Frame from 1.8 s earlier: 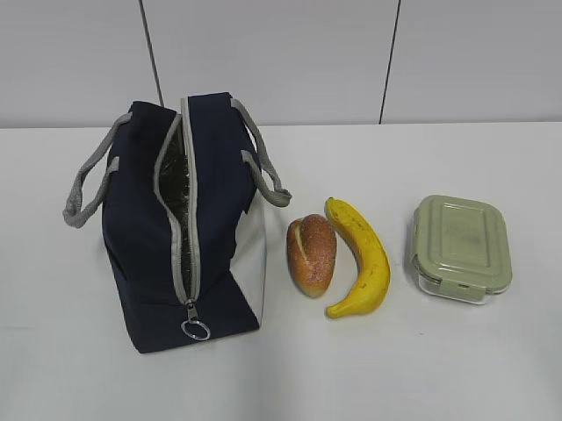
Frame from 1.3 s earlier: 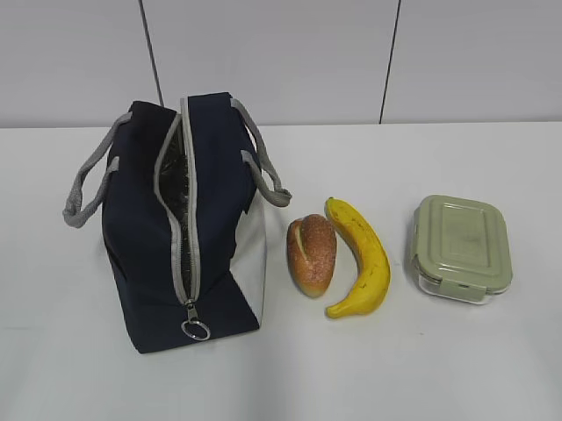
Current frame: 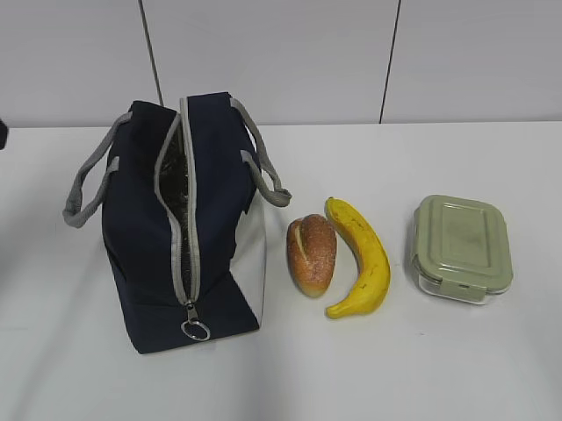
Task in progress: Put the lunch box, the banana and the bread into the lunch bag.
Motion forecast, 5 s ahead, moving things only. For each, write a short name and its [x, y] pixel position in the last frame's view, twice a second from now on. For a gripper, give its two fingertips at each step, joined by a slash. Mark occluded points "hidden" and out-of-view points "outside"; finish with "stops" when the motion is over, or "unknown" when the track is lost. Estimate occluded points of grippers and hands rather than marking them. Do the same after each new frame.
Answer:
navy lunch bag: [181, 223] [181, 223] [181, 223] [181, 223] [179, 222] [174, 217] stops
robot's left gripper: outside [43, 137]/[76, 127] [103, 129]/[140, 110] [103, 144]/[140, 130] [115, 154]/[143, 144] [121, 142]/[121, 142] [122, 138]/[122, 138] [125, 139]/[126, 139] [127, 139]/[128, 139] [127, 139]/[128, 139] [132, 147]/[132, 147]
robot's right gripper: outside outside outside outside outside outside outside outside [539, 266]/outside [488, 196]/[520, 207] [458, 176]/[480, 190]

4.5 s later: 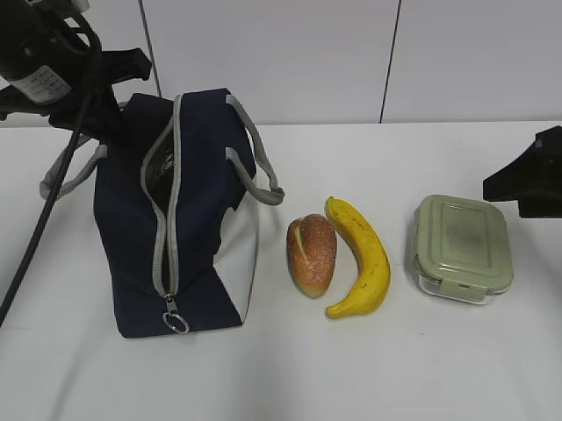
green-lidded lunch box: [461, 249] [461, 249] [461, 249] [461, 249] [461, 249] [461, 249] [461, 249] [454, 246] [442, 226] [411, 160] [321, 84]
robot's left gripper: [127, 139]/[128, 139] [132, 147]/[132, 147] [128, 145]/[128, 145] [112, 136]/[112, 136] [112, 136]/[112, 136] [112, 136]/[112, 135] [112, 135]/[112, 135] [112, 135]/[112, 135] [112, 134]/[113, 134] [113, 134]/[113, 134] [127, 130]/[127, 130]
robot's right gripper: [491, 197]/[523, 208] [458, 177]/[481, 191] [471, 187]/[499, 197] [497, 208]/[533, 222] [499, 234]/[534, 255] [483, 237]/[518, 266] [468, 244]/[497, 271] [466, 242]/[486, 261] [462, 233]/[476, 249] [447, 170]/[456, 192] [341, 61]/[349, 91]

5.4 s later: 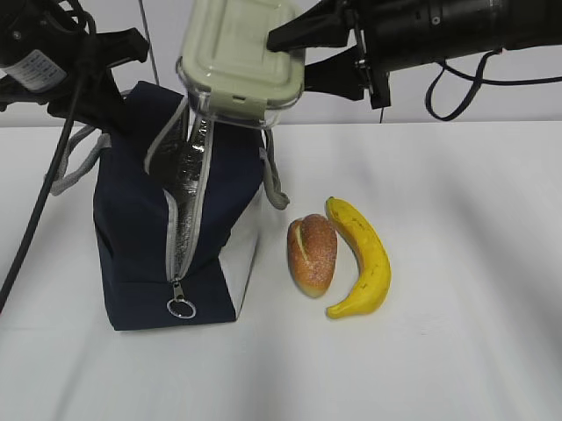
green-lidded lunch box: [241, 60] [205, 110] [199, 162] [190, 183] [184, 202] [185, 210] [183, 215] [180, 220] [181, 224] stops
robot's left gripper: [131, 128]/[132, 128] [132, 127]/[132, 127] [132, 126]/[132, 126] [132, 124]/[133, 124] [132, 124]/[133, 124] [132, 125]/[132, 125] [132, 125]/[132, 125] [128, 132]/[129, 132] [118, 144]/[118, 144] stops
robot's right gripper: [273, 46]/[287, 76] [238, 90]/[259, 112] [223, 150]/[244, 168] [203, 176]/[228, 190] [200, 195]/[222, 211] [205, 204]/[227, 220] [203, 210]/[227, 228] [194, 199]/[218, 221] [198, 150]/[219, 172] [257, 118]/[286, 131] [339, 218]/[371, 221]

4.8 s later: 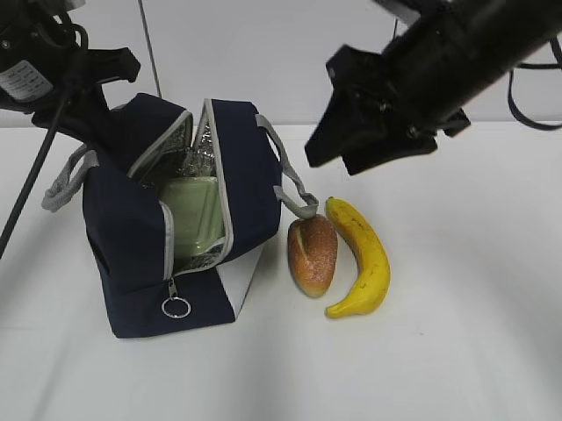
yellow banana: [364, 258] [364, 258] [364, 258] [364, 258] [364, 258] [379, 222] [394, 186] [288, 140] [211, 172] [201, 183] [209, 184]
robot's right gripper: [310, 158]/[341, 163] [350, 240]/[382, 239] [350, 268]/[391, 263] [352, 258]/[394, 251] [354, 260]/[383, 254] [360, 264]/[382, 259] [396, 200]/[419, 192] [286, 130]/[310, 135] [206, 166]/[231, 179] [208, 196]/[231, 207] [214, 179]/[235, 186]

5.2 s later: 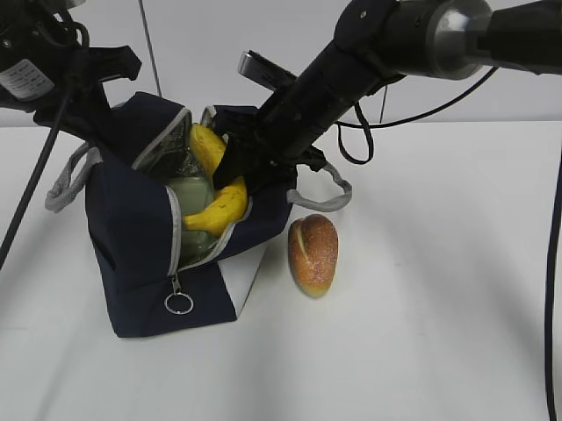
yellow banana: [215, 182] [207, 186] [203, 202] stops
brown bread roll: [313, 254] [313, 254] [313, 254] [313, 254] [313, 254] [313, 254] [313, 254] [313, 255] [310, 261] [386, 226] [328, 139]
robot's right gripper: [220, 183]/[241, 188] [201, 167]/[232, 179] [198, 134]/[239, 146] [259, 116]/[306, 120] [319, 211]/[367, 207] [328, 223]/[376, 219] [316, 255]/[367, 254] [291, 239]/[337, 240] [287, 250]/[324, 251] [364, 226]/[396, 215] [309, 128]/[344, 126]

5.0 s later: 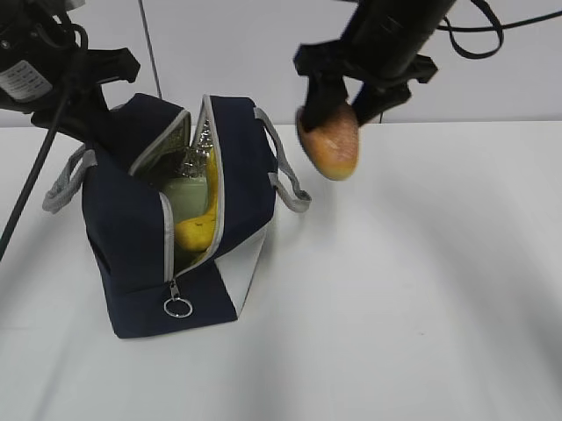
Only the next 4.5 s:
navy lunch bag: [174, 215] [174, 215] [174, 215] [174, 215] [174, 215] [175, 215] [201, 199] [259, 177] [282, 176] [285, 177]
green-lidded lunch box: [178, 225] [178, 225] hidden [178, 225] [178, 225] [178, 225] [178, 224] hidden [282, 210] [284, 209]
yellow banana: [199, 202] [199, 202] [201, 204] [200, 206] [199, 207] [206, 208] [220, 202] [266, 195] [298, 195] [295, 192]
brown bread roll: [328, 139] [197, 156] [181, 187] [162, 198] [166, 200] [168, 204] [195, 202] [252, 198] [280, 202] [283, 197]
robot's left gripper: [116, 144]/[117, 144] [116, 144]/[117, 144] [116, 145]/[116, 144] [116, 145]/[116, 145] [116, 145]/[116, 145] [115, 145]/[115, 145] [151, 145]/[151, 145] [196, 101]/[196, 101] [235, 121]/[236, 121] [254, 102]/[254, 102]
robot's right gripper: [309, 128]/[344, 126] [178, 128]/[217, 140] [162, 152]/[213, 165] [204, 144]/[250, 146] [247, 142]/[292, 135] [249, 171]/[255, 171] [264, 130]/[265, 130] [317, 72]/[318, 72] [342, 115]/[342, 115] [333, 119]/[333, 119]

